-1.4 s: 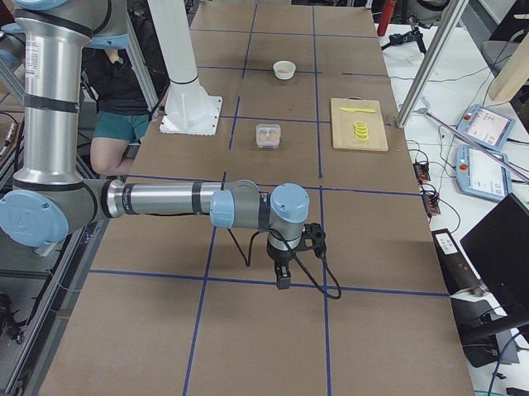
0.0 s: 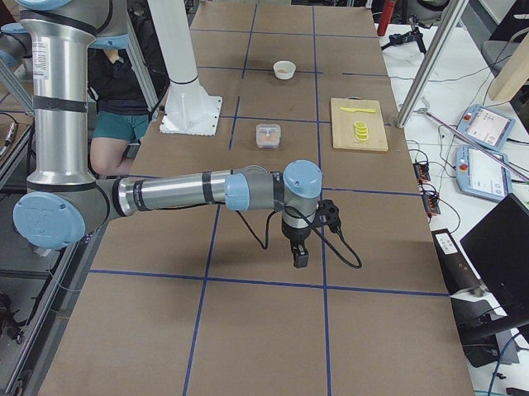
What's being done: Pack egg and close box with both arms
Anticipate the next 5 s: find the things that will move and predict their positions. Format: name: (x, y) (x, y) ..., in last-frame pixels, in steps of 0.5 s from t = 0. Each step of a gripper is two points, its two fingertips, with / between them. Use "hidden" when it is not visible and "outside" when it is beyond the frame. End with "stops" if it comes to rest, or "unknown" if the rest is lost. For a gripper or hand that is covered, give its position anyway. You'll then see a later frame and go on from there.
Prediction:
robot's left gripper: outside outside outside/(311, 0) (310, 17)/(303, 21) (299, 41)/(294, 46) (291, 53)/(288, 59) (288, 61)/(286, 68) (285, 68)/(283, 75) stops
robot's right gripper: (290, 239)/(297, 265) (297, 228)/(307, 254) (295, 227)/(305, 254) (294, 227)/(303, 253) stops

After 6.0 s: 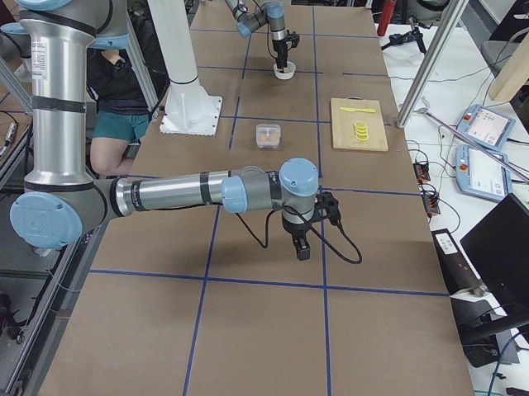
brown egg: (283, 71) (283, 71) (283, 71) (283, 71) (286, 68) (291, 63) (294, 62) (290, 74) (285, 86) (279, 101) (273, 114)
robot's left gripper: (285, 70)/(281, 77) (284, 71)/(281, 77) (284, 72)/(281, 77) (283, 72)/(281, 77) (283, 73)/(281, 77) (287, 68)/(284, 71) (298, 63)/(294, 66) (304, 69)/(298, 71) (292, 85)/(285, 87) (284, 104)/(276, 107) (277, 120)/(269, 123)

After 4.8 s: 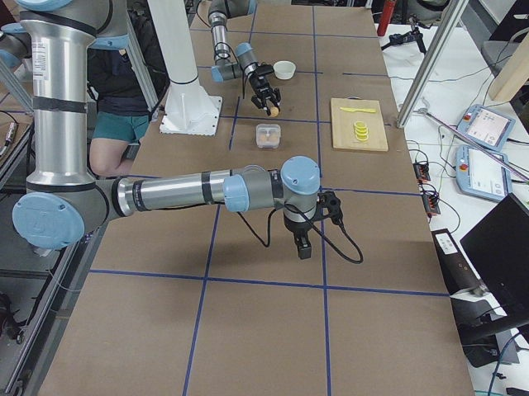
brown egg: (274, 111) (272, 118) (270, 122) (268, 124) (266, 126) (265, 128) stops
robot's left gripper: (278, 114)/(270, 117) (276, 122)/(268, 125) (275, 124)/(267, 127) (272, 126)/(263, 129) (269, 128)/(260, 131) (267, 128)/(257, 131) (267, 127)/(255, 131) (271, 121)/(257, 124) (277, 104)/(261, 106) (288, 83)/(278, 87) (306, 45)/(300, 54)

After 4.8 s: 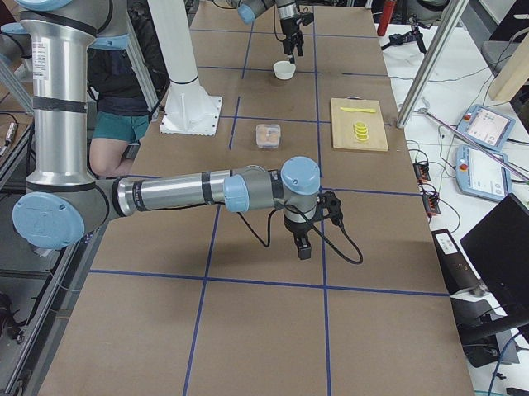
robot's left gripper: (300, 60)/(292, 67) (308, 35)/(305, 45) (314, 10)/(313, 20) outside outside outside stops
robot's right gripper: (294, 228)/(302, 255) (296, 227)/(303, 254) (296, 226)/(304, 252) (297, 213)/(303, 239) (285, 178)/(289, 201) (271, 155)/(273, 175) (266, 137)/(266, 156) (269, 118)/(269, 135) (274, 117)/(273, 135) (290, 127)/(290, 145) (301, 168)/(307, 187)

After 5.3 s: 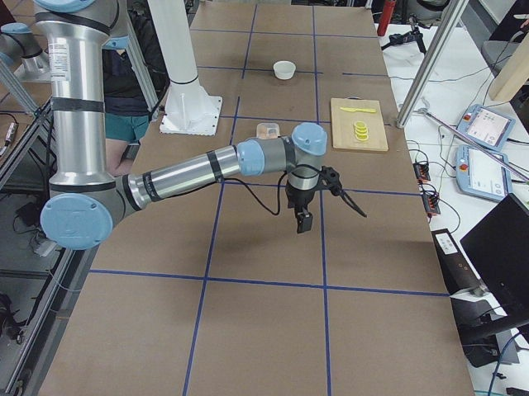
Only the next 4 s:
robot's right gripper: (290, 210)/(299, 233) (255, 254)/(259, 282) stops

